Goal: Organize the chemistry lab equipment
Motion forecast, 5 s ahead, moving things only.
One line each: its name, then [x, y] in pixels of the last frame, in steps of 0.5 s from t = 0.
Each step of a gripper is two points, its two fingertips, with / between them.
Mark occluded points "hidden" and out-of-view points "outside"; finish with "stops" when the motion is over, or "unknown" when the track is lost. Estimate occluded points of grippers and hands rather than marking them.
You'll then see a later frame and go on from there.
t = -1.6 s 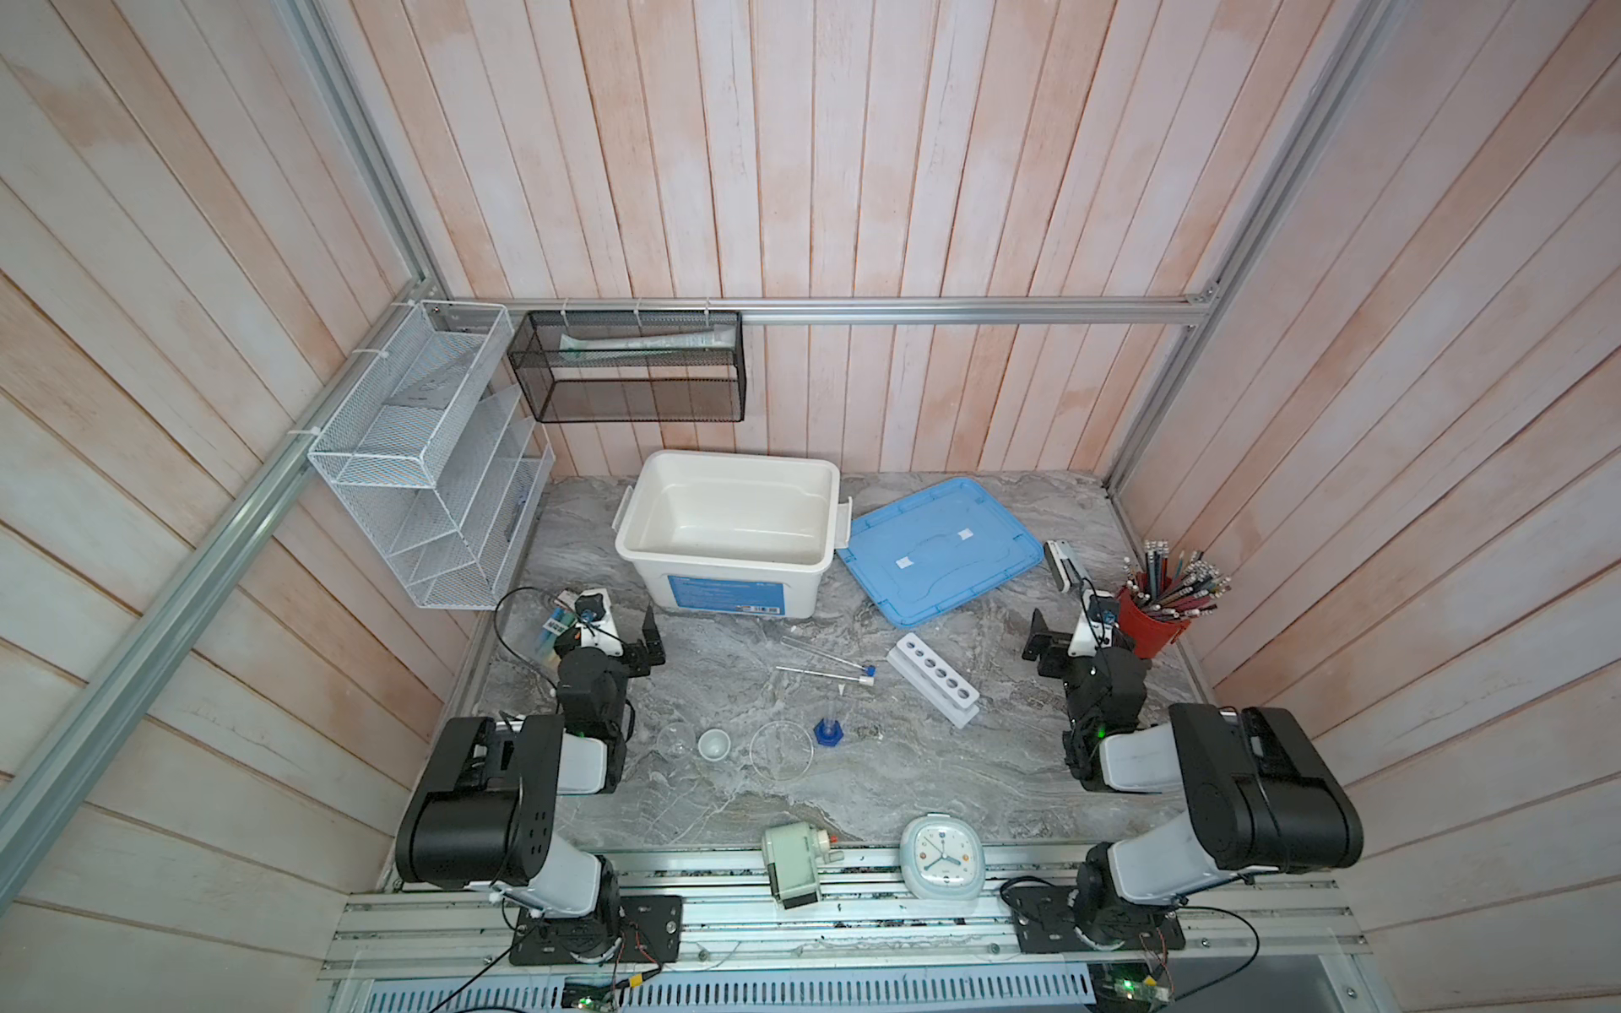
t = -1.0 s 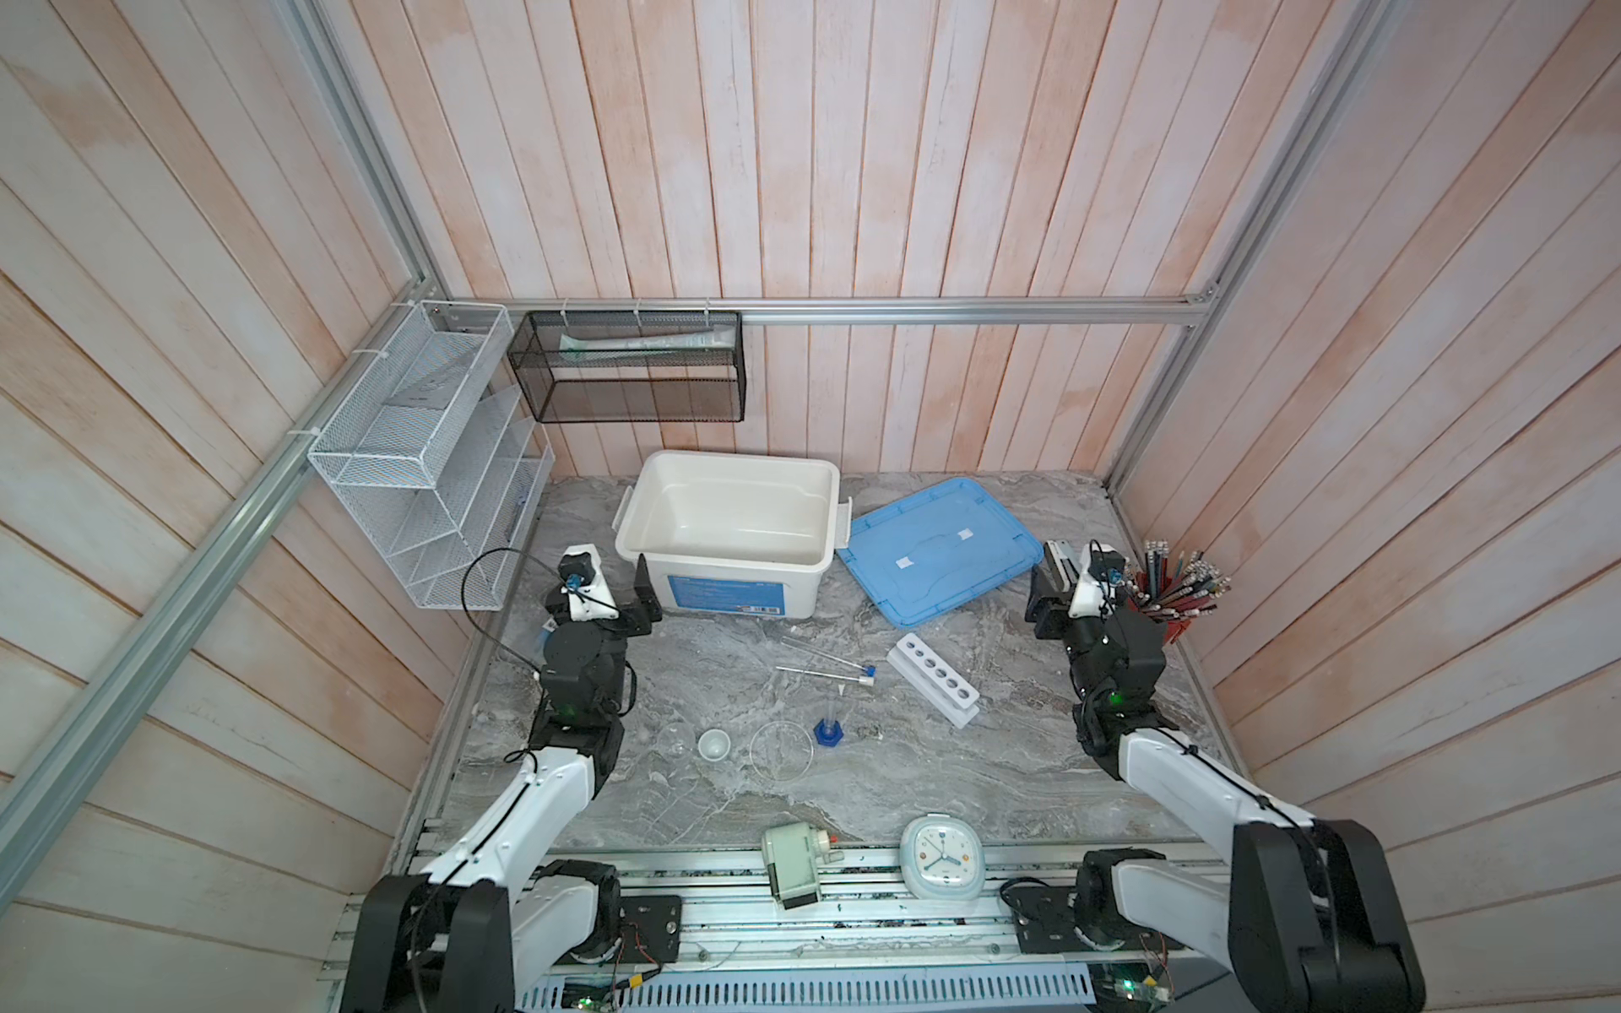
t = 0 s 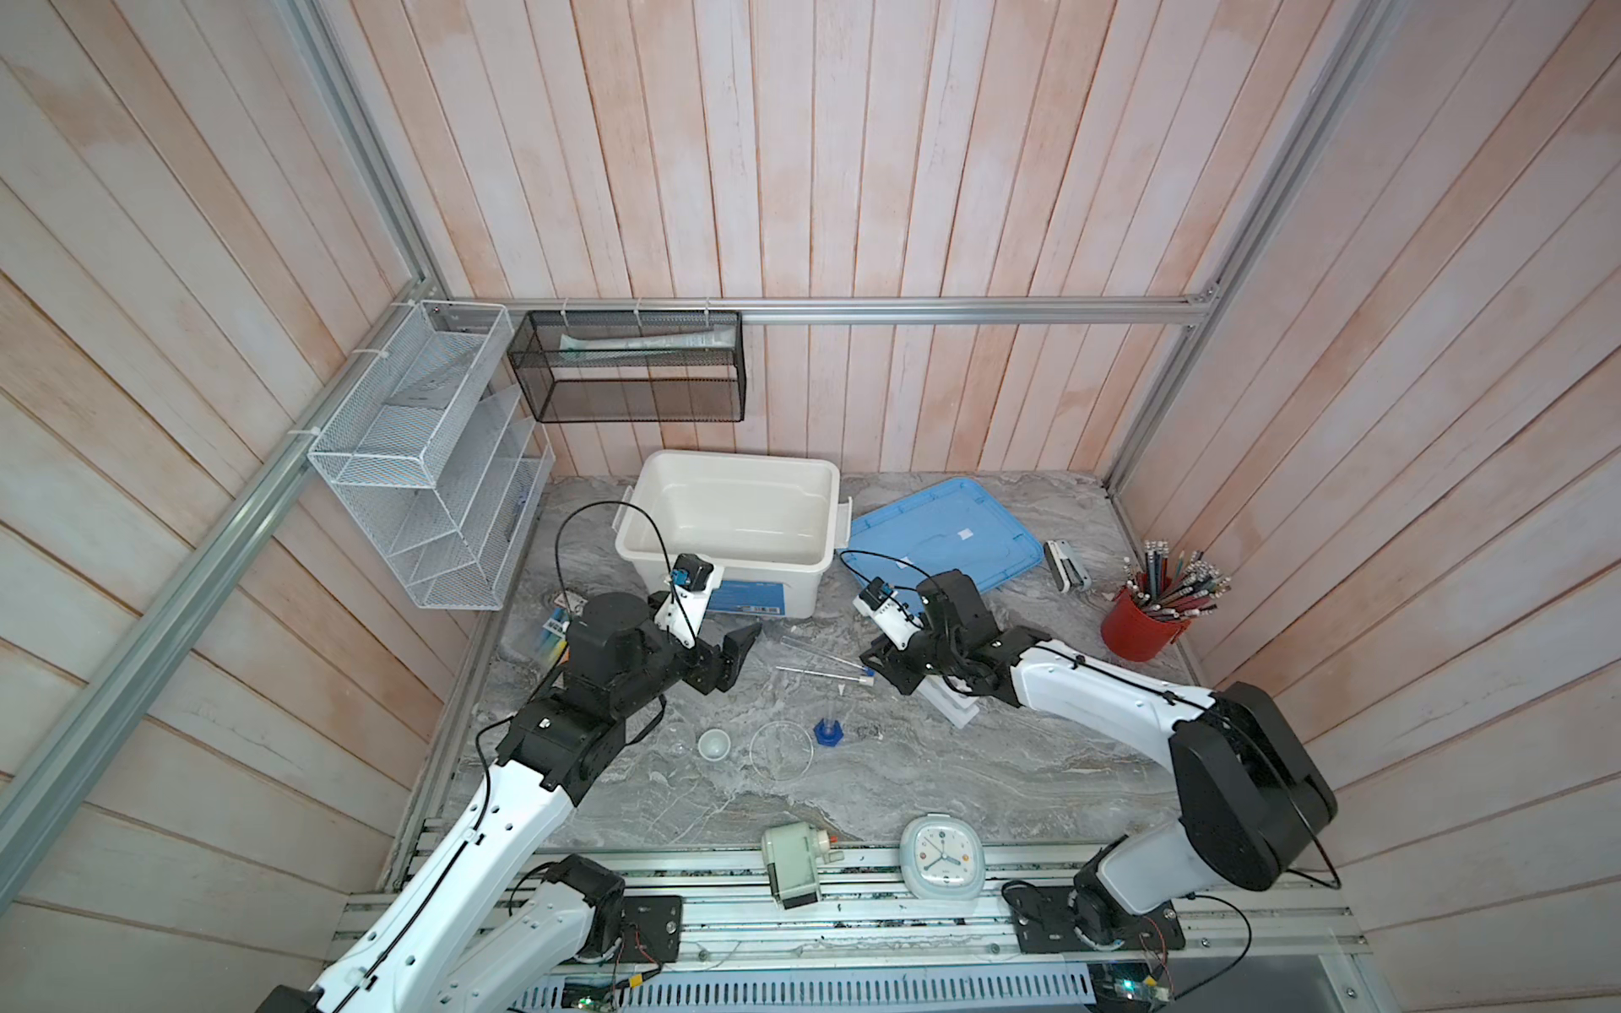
blue-capped test tube: [831, 658] [831, 658] [831, 658] [831, 658] [832, 655] [836, 639] [838, 626] [826, 630] [815, 648] [808, 664] [808, 665]
robot's left gripper: [710, 599]/[759, 628] [725, 637]/[768, 668] [725, 638]/[768, 669] [726, 638]/[769, 669] [726, 637]/[769, 667] [720, 627]/[764, 661] [723, 611]/[757, 662] [743, 609]/[754, 651] [746, 615]/[751, 649] [753, 621]/[756, 646] [753, 633]/[755, 645]
robot's right gripper: [863, 658]/[873, 647] [845, 656]/[853, 646] [845, 671]/[852, 662] [844, 667]/[849, 660] [845, 663]/[849, 657] [859, 649]/[864, 642] [865, 638]/[869, 631] [843, 646]/[847, 638] [830, 666]/[833, 656] [825, 682]/[827, 673] [818, 684]/[819, 675]

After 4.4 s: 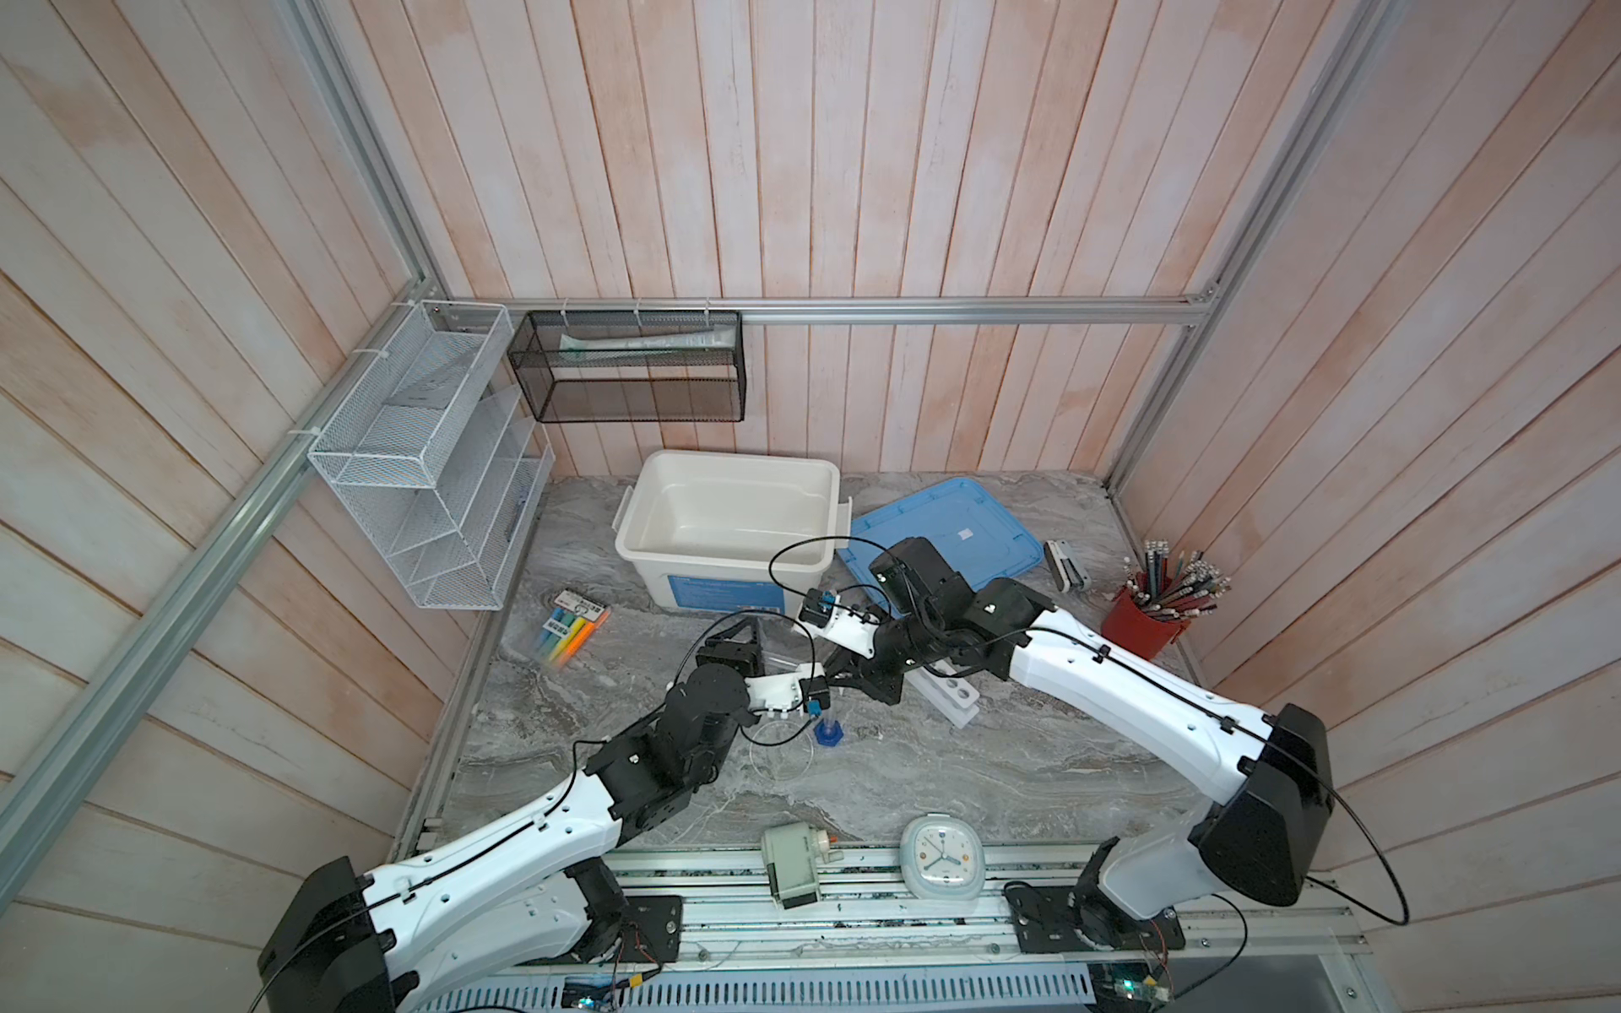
blue-capped test tube: [808, 664] [808, 665] [808, 666] [803, 661] [760, 613] [779, 611] [785, 610] [785, 610] [786, 610] [791, 607] [800, 598]
robot's left gripper: [752, 619]/[756, 646] [752, 630]/[755, 646] [752, 643]/[753, 651] [756, 647]/[759, 655] [759, 621]/[766, 628] [804, 643]/[808, 650] [806, 648]/[809, 655] [806, 648]/[809, 655] [806, 648]/[810, 655] [808, 649]/[810, 656] [800, 635]/[816, 670]
robot's right gripper: [825, 680]/[828, 671] [818, 684]/[820, 675] [817, 682]/[819, 672] [849, 629]/[860, 605] [892, 586]/[907, 563] [840, 586]/[851, 560] [802, 582]/[809, 555] [789, 591]/[792, 573] stops

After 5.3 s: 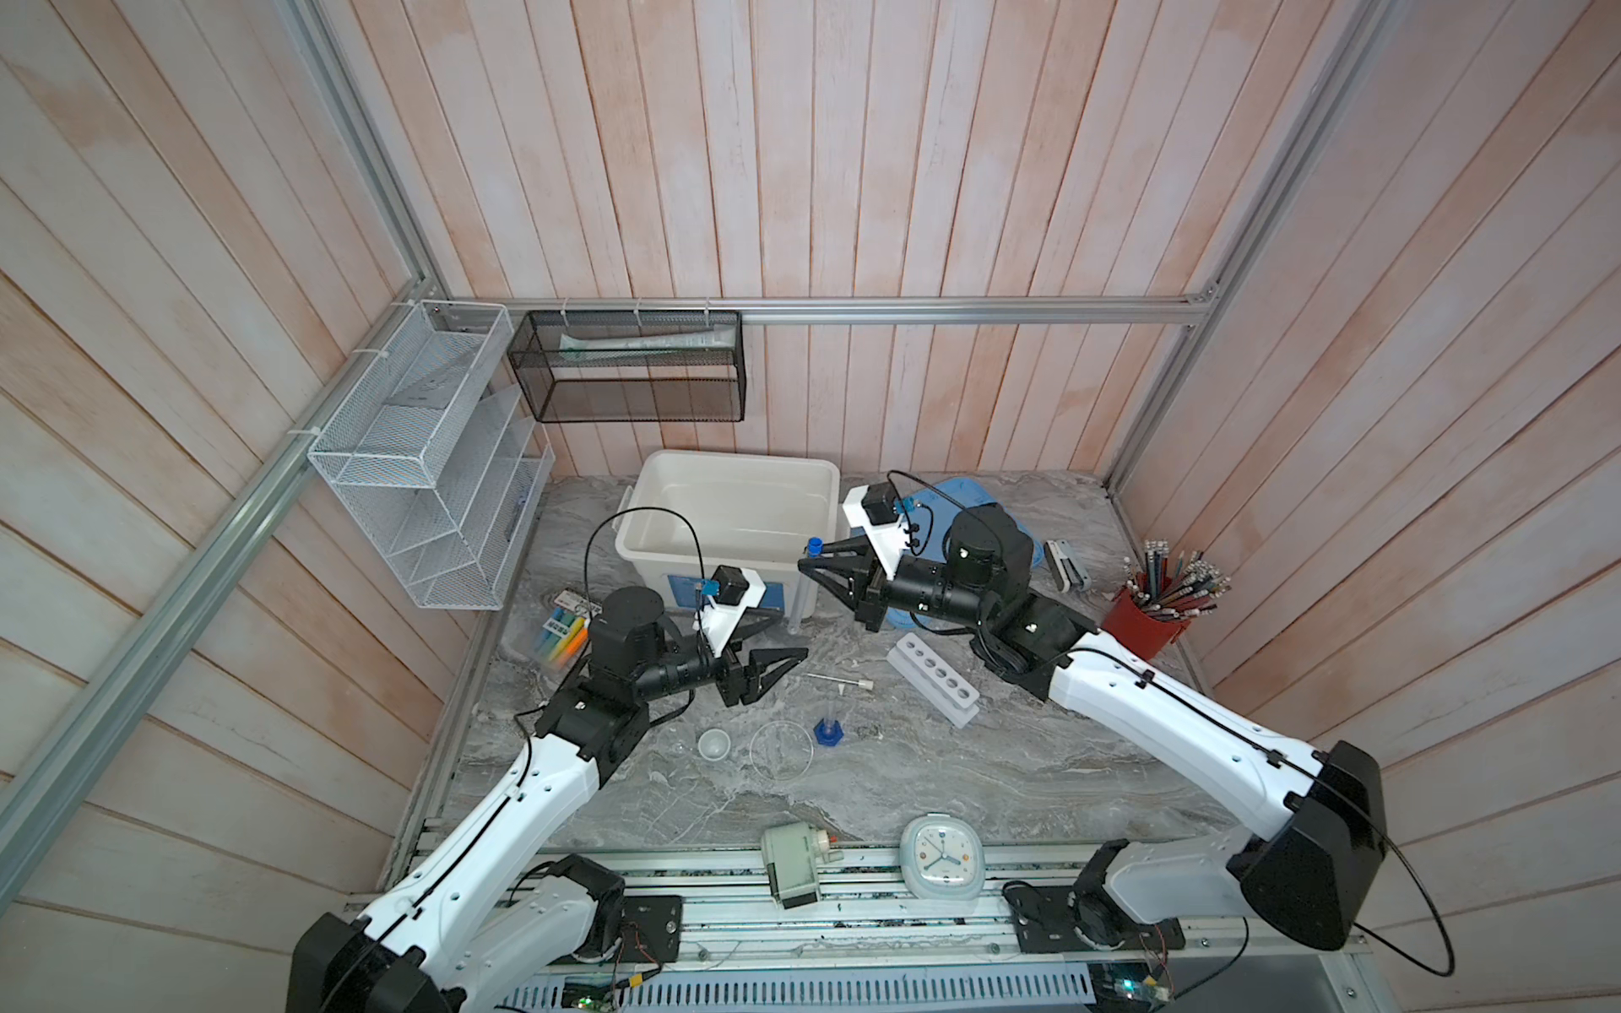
blue-capped test tube: [805, 593] [876, 610] [943, 626] [955, 628] [951, 629] [946, 631] [940, 634] stops
robot's left gripper: [783, 616]/[806, 652] [731, 546]/[774, 572] [709, 547]/[755, 564] stops
robot's right gripper: [801, 562]/[806, 554] [895, 574]/[903, 570] [936, 599]/[945, 597] [948, 601]/[958, 599] [945, 602]/[954, 600] [941, 603]/[950, 602] [936, 608]/[945, 606] [932, 615]/[941, 612] stops

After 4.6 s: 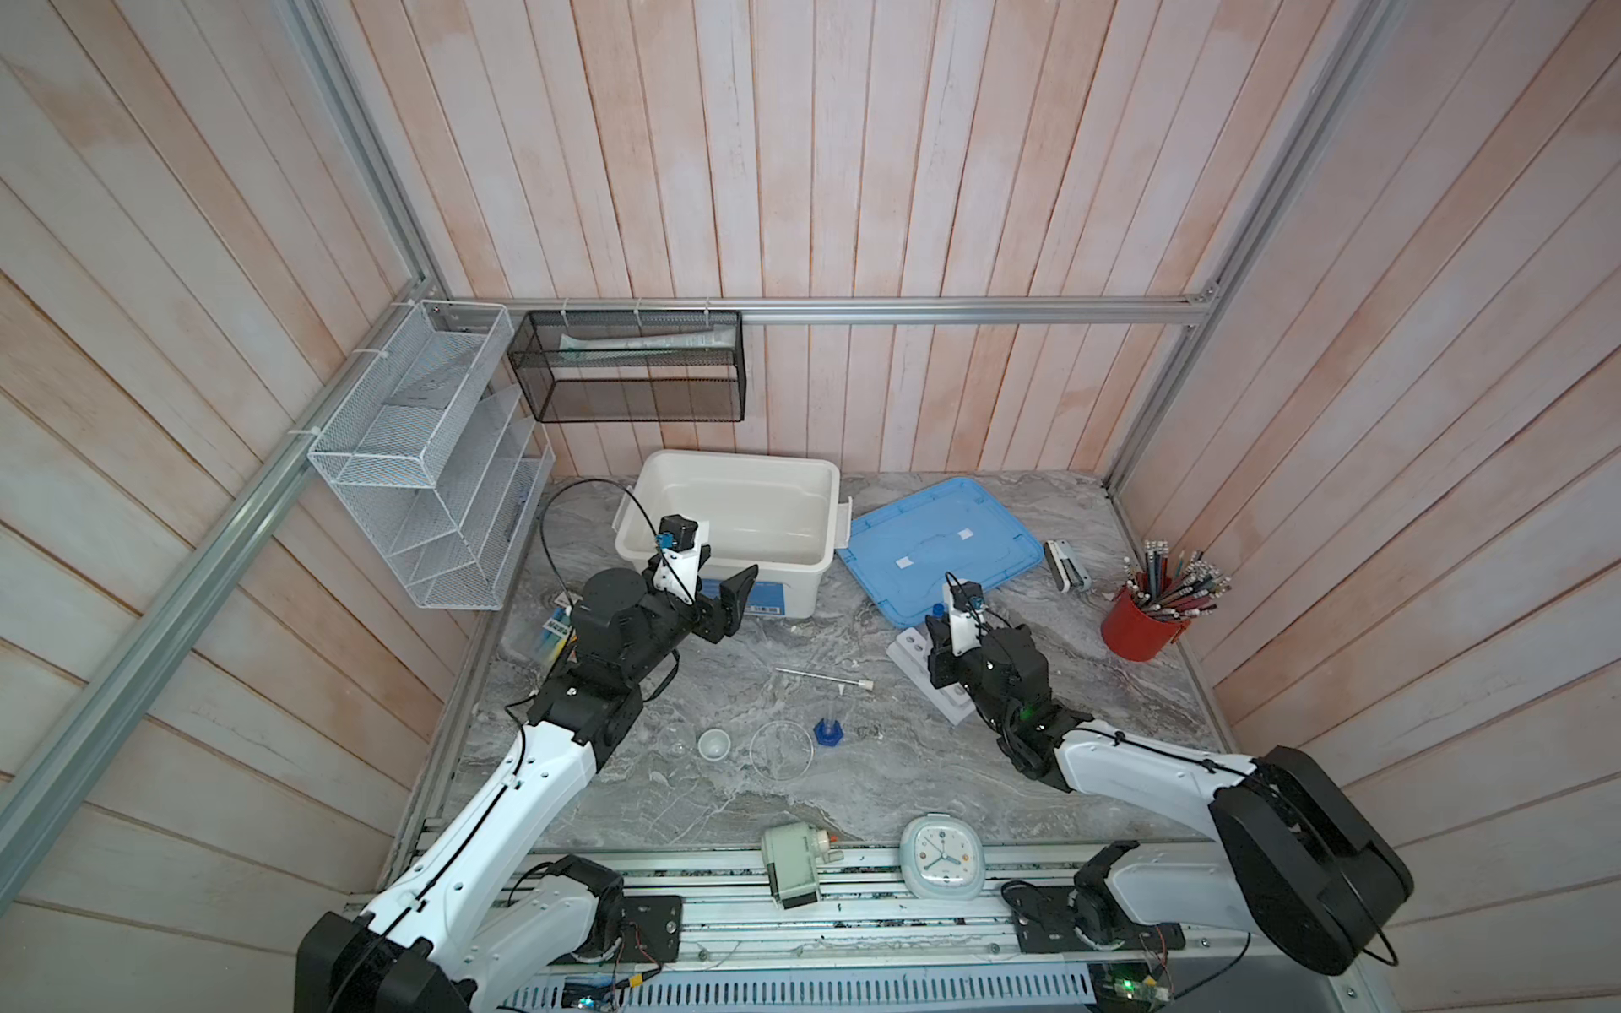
robot's left gripper: [710, 549]/[755, 569] [714, 550]/[759, 572] [734, 571]/[772, 599] [776, 632]/[802, 666] [777, 655]/[794, 682] [783, 661]/[793, 681] [786, 658]/[795, 678] [791, 660]/[798, 681] stops
robot's right gripper: [929, 617]/[937, 615] [923, 620]/[945, 613] [948, 587]/[976, 580] [962, 583]/[989, 574] [960, 601]/[984, 592] stops

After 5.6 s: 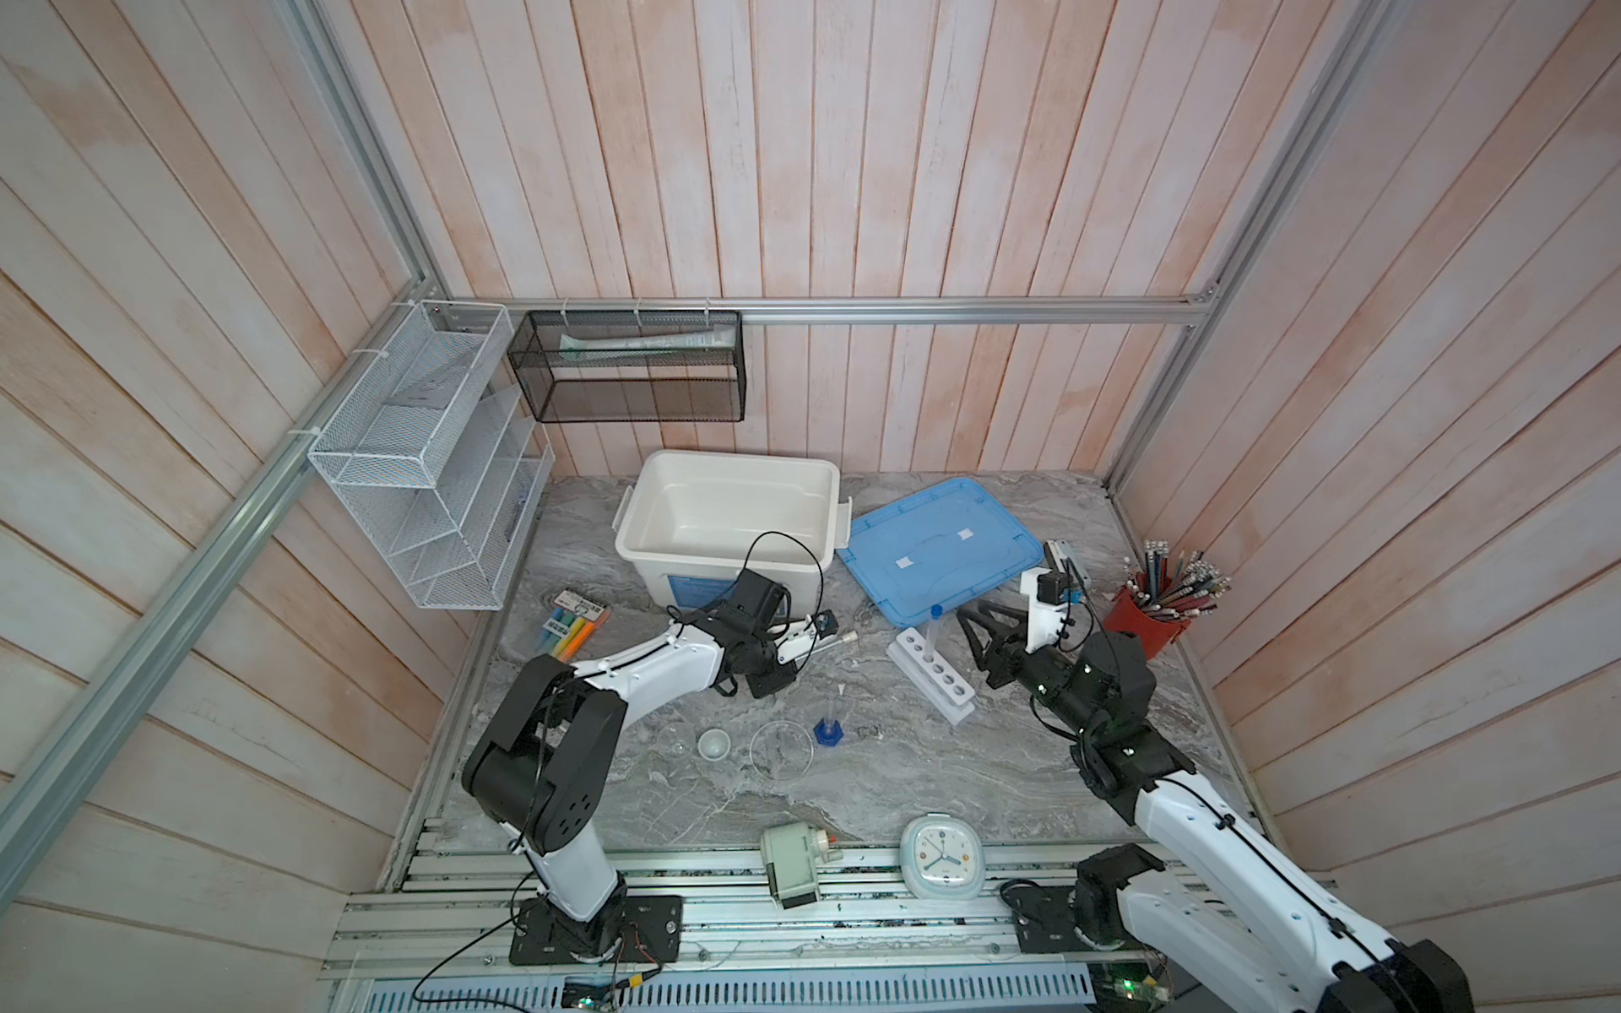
white-capped test tube: [810, 648] [817, 626] [823, 610] [831, 600] [834, 603] [836, 603] [836, 602] [839, 599] [884, 616] [932, 636] [962, 645]
robot's left gripper: [787, 659]/[791, 668] [787, 635]/[793, 644] [785, 619]/[791, 628] [804, 621]/[809, 631] [810, 625]/[814, 635] [812, 628]/[815, 639] [810, 623]/[815, 640] [800, 607]/[815, 642] [763, 572]/[794, 605] [715, 547]/[767, 568] [677, 516]/[735, 532]
robot's right gripper: [961, 610]/[980, 604] [943, 606]/[961, 597] [907, 612]/[922, 597] [868, 596]/[881, 576] [856, 594]/[867, 575] [844, 589]/[850, 576] [840, 587]/[843, 581] [842, 580]/[845, 574] [880, 589]/[886, 584] [927, 612]/[935, 608] [958, 622]/[967, 620]

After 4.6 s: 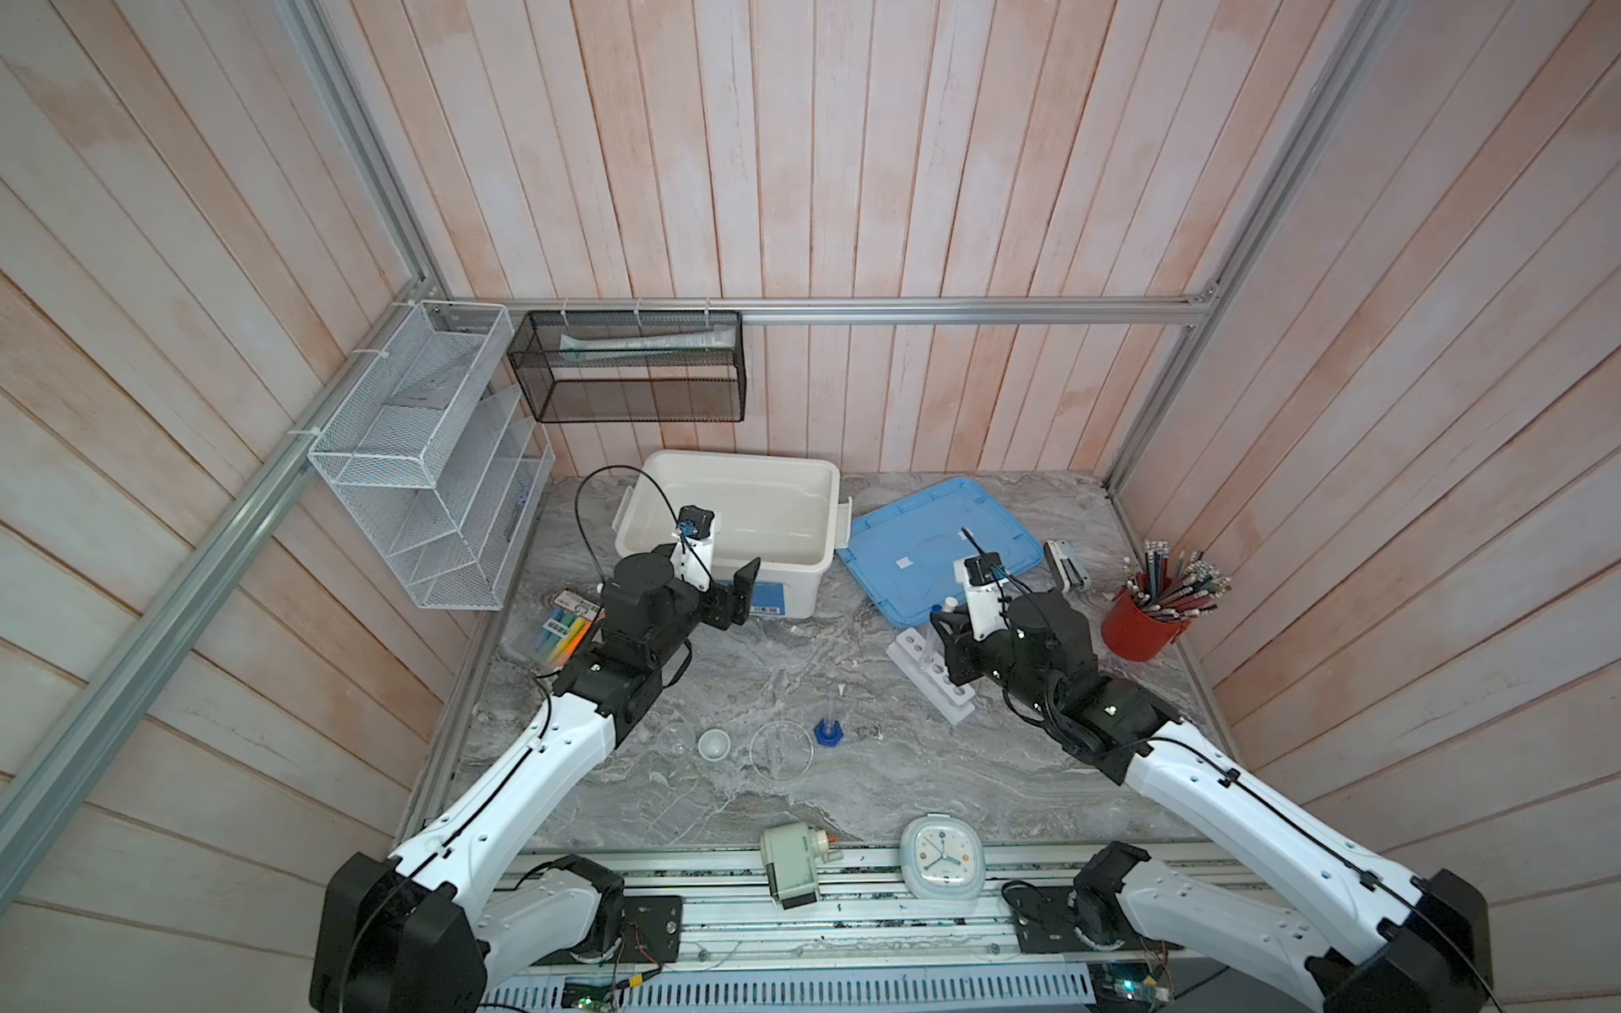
robot's left gripper: [703, 543]/[757, 561] [684, 518]/[741, 536] [711, 538]/[762, 564] [728, 547]/[776, 576] [729, 548]/[776, 577] [730, 549]/[777, 578] [731, 551]/[778, 580] [731, 551]/[778, 580] [731, 551]/[778, 581] [734, 552]/[780, 582] [749, 564]/[791, 596]
robot's right gripper: [935, 614]/[944, 611] [958, 620]/[968, 618] [954, 613]/[963, 611] [955, 619]/[964, 618] [953, 620]/[963, 619] [950, 624]/[959, 623] [947, 630]/[956, 629] [943, 630]/[952, 629] [937, 634]/[958, 631] [943, 608]/[970, 604] [945, 571]/[975, 562]

